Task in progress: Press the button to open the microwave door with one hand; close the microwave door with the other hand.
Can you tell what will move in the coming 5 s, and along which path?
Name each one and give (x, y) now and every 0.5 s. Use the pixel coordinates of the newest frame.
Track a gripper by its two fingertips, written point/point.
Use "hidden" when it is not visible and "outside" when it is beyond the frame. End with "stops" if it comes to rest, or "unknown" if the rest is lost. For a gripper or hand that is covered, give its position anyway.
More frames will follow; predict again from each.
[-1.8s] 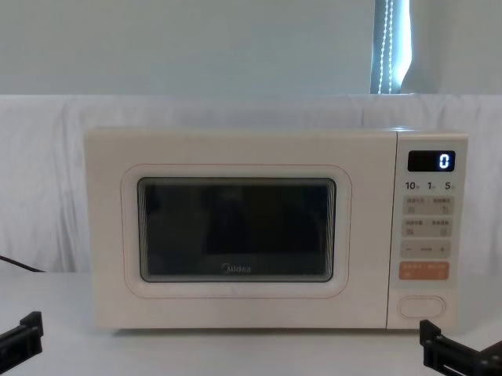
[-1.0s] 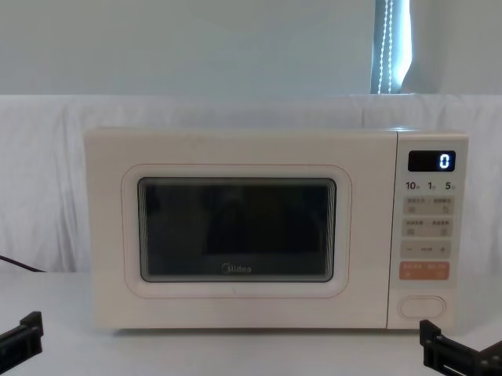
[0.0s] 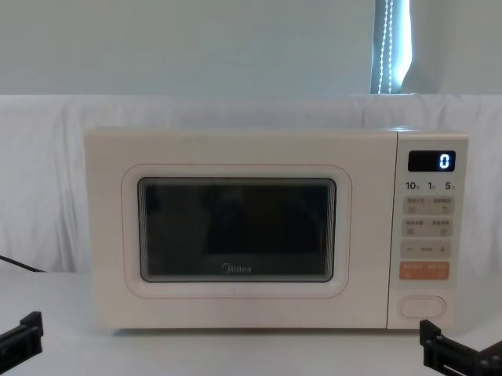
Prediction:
right gripper: (424, 326)/(500, 309) (424, 326)/(500, 309) (424, 326)/(500, 309) (424, 326)/(500, 309) (429, 324)/(500, 310) (439, 322)/(494, 312) (458, 320)/(481, 316) (467, 318)/(477, 317) (467, 313)/(476, 312) (466, 308)/(475, 307) (448, 297)/(456, 297)

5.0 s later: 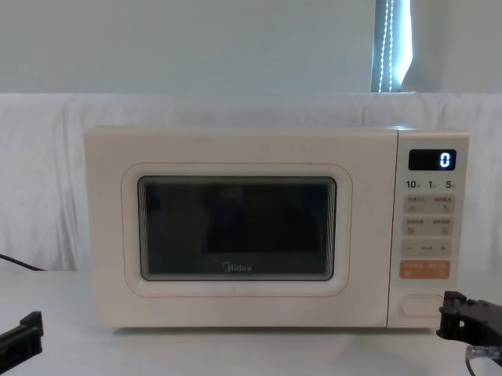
cream microwave door: (242, 230) (242, 230) (242, 230) (242, 230) (242, 230) (242, 230) (242, 230) (242, 230) (242, 230) (232, 242) (214, 259)
right gripper: (448, 297)/(456, 297) (439, 299)/(447, 299) (430, 302)/(437, 302) (420, 305)/(428, 305) (421, 303)/(429, 303) (422, 302)/(430, 302) (426, 301)/(433, 301) stops

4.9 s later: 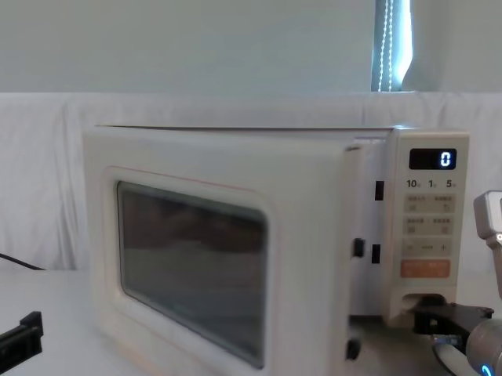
cream microwave door: (219, 258) (196, 261) (173, 264) (168, 265) stops
right gripper: (425, 300)/(433, 300) (439, 303)/(448, 303) (454, 306)/(462, 306) (475, 309)/(483, 309) (480, 310)/(488, 310) (473, 310)/(493, 310) (458, 309)/(499, 309) (446, 309)/(500, 310) stops

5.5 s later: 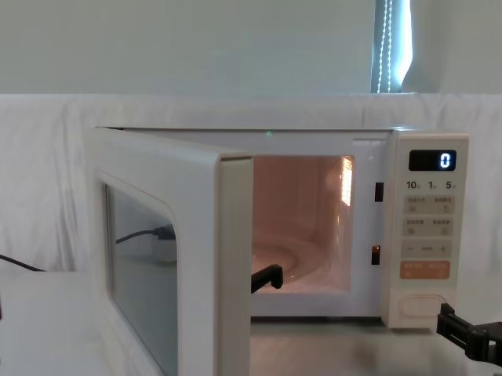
cream microwave door: (168, 265) (168, 265) (168, 265) (183, 264) (214, 260) (234, 255) (244, 249) (247, 243) (246, 238) (245, 234) (244, 231)
left gripper: (0, 304)/(0, 304) (33, 232)/(23, 231) (82, 176)/(72, 175) (127, 169)/(118, 168) (168, 167)/(158, 166) (204, 165)/(195, 165) (234, 164)/(225, 163) (251, 167)/(242, 166) (264, 164)/(256, 163) (278, 161)/(270, 161) (287, 157)/(279, 156)

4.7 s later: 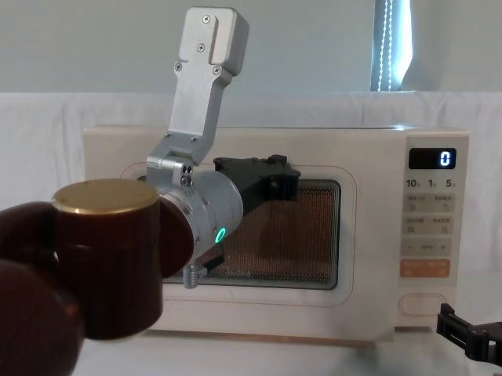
left gripper: (284, 161)/(276, 161) (289, 154)/(281, 154) (289, 154)/(282, 153) (291, 154)/(283, 153) (294, 156)/(286, 155) (293, 155)/(285, 155) (270, 168)/(262, 167) (224, 197)/(214, 196) (162, 235)/(153, 235) (112, 273)/(103, 272) (94, 291)/(85, 291)

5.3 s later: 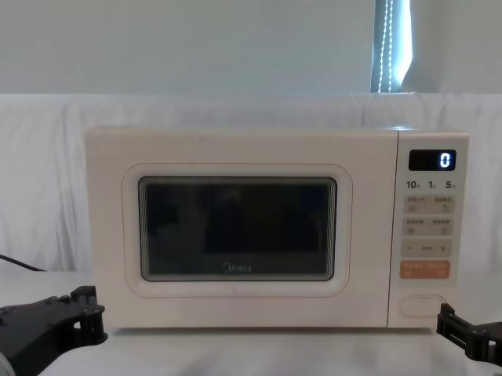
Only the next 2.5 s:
left gripper: (92, 292)/(82, 292) (103, 290)/(79, 290) (119, 289)/(65, 290) (133, 289)/(53, 290) stops

